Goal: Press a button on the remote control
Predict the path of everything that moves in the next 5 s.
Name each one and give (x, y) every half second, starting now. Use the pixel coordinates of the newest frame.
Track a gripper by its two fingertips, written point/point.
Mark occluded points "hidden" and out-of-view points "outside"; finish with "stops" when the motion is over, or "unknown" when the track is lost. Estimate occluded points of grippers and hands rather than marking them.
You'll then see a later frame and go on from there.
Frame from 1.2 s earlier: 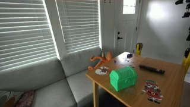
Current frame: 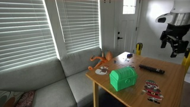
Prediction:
gripper: (163, 48)/(172, 57) (149, 53)/(160, 61) (145, 59)/(158, 65) (146, 61)/(158, 67) (149, 65)/(154, 67) (152, 66)/(152, 66) (151, 66)/(151, 66) (151, 68)/(152, 68) (151, 68)/(151, 68) (149, 67)/(149, 67) (148, 68)/(148, 68)

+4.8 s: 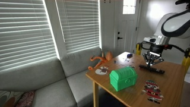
gripper: (148, 68)/(148, 68) (148, 68)/(148, 69) (148, 68)/(148, 69) (148, 69)/(148, 69) (148, 69)/(148, 69) (148, 68)/(148, 69) (147, 68)/(148, 68) (146, 67)/(149, 68) (143, 63)/(152, 67) (144, 57)/(155, 63) (150, 54)/(159, 59)

